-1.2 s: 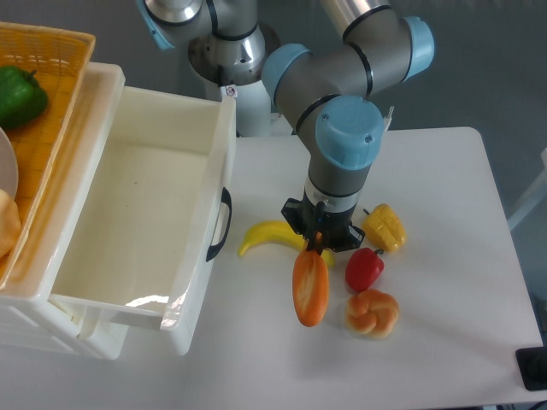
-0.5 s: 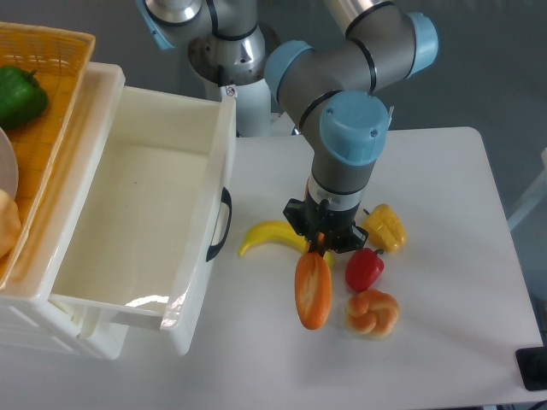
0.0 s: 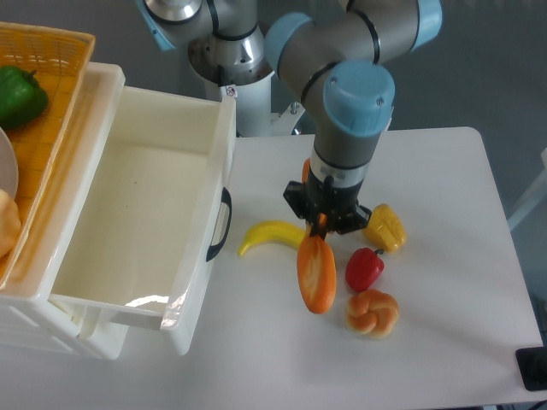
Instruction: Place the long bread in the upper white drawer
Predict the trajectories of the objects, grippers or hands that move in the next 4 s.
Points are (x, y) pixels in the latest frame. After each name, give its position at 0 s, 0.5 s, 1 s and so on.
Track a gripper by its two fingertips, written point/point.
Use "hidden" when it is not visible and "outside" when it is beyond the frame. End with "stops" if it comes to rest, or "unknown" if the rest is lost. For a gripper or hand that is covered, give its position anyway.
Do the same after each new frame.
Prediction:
long orange bread loaf: (315, 237) (300, 209) (265, 180) (223, 174) (179, 175) (134, 200) (125, 211) (125, 216) (126, 221)
gripper: (324, 235)/(320, 233) (311, 201)/(307, 200) (271, 178)/(266, 177) (219, 162)/(211, 160) (189, 170)/(177, 166) (175, 188)/(148, 178) (183, 197)/(145, 184) (268, 199)/(205, 185) (337, 217)/(279, 202)

